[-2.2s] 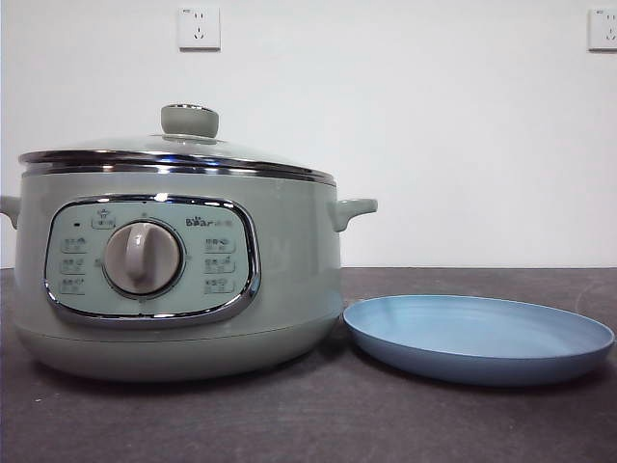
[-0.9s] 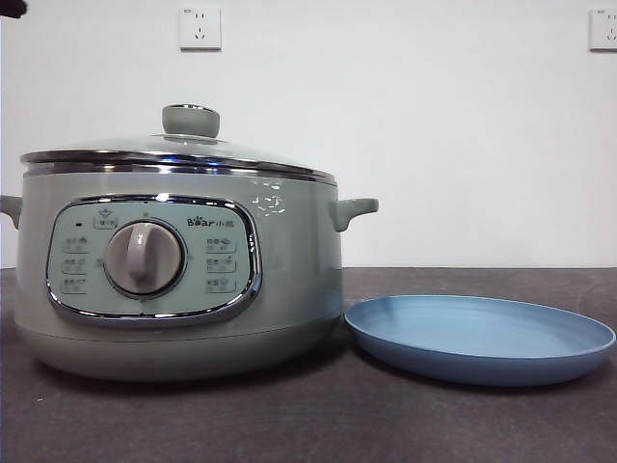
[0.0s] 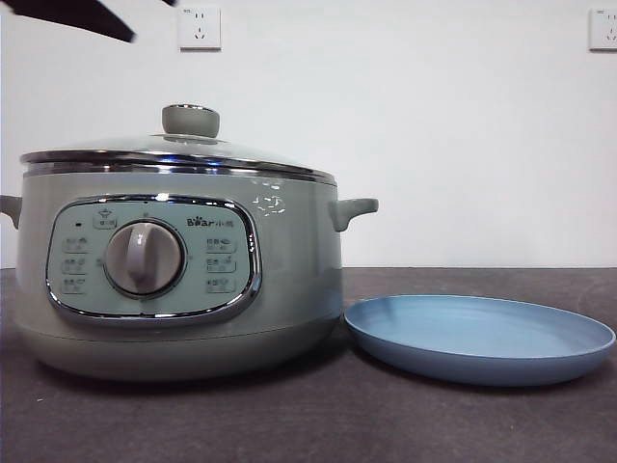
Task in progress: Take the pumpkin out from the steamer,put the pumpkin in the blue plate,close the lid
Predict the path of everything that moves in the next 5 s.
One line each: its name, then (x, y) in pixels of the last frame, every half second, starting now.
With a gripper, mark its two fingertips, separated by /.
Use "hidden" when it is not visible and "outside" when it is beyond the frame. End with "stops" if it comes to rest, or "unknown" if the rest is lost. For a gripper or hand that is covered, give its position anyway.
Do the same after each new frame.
glass steamer lid: (179, 152) (179, 152) (179, 152) (174, 141) (155, 102) (100, 15) hidden hidden hidden hidden hidden
small orange pumpkin: hidden hidden hidden hidden hidden hidden hidden hidden (206, 195) (381, 150) (503, 224)
left gripper: (133, 39)/(174, 3) (170, 97)/(220, 82) (174, 121)/(221, 116) (167, 110)/(208, 108) (146, 65)/(189, 62) outside outside outside outside outside outside
right gripper: outside outside outside outside (578, 0)/(606, 30) (427, 12)/(473, 69) (225, 69)/(308, 123) (155, 215)/(248, 231) (161, 216)/(243, 220) (330, 173)/(416, 166) (449, 254)/(540, 235)

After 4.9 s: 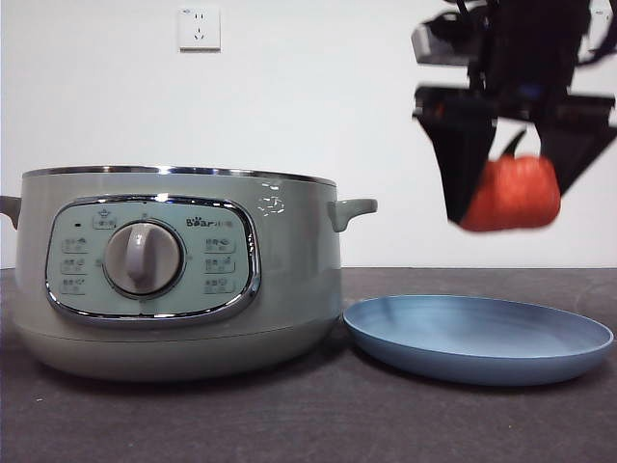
glass steamer lid: hidden hidden (79, 4) (128, 46) (164, 126) (177, 146) (179, 151) stops
small orange pumpkin: (509, 191) (487, 304) (484, 313) stops
left gripper: outside outside outside (133, 21)/(178, 20) (163, 90)/(205, 90) (173, 117)/(215, 116) (173, 123)/(214, 122) outside outside outside outside
right gripper: (455, 222)/(546, 205) (433, 331)/(526, 311) (426, 325)/(530, 309) (440, 132)/(539, 146) (465, 8)/(564, 42) (475, 5)/(575, 36) (472, 4)/(570, 29) (462, 1)/(556, 8) outside (530, 0)/(567, 15) (556, 14)/(572, 26)

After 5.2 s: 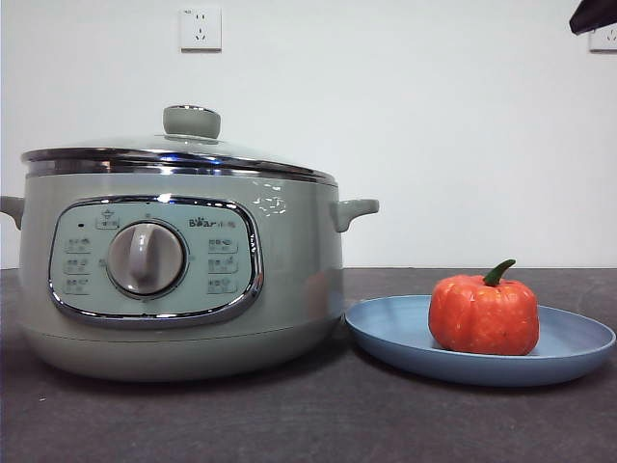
right gripper: (571, 23)/(576, 32) (572, 27)/(577, 37) (572, 28)/(577, 38) (572, 30)/(579, 40) (573, 30)/(579, 41) (607, 13)/(611, 22) outside outside outside outside outside

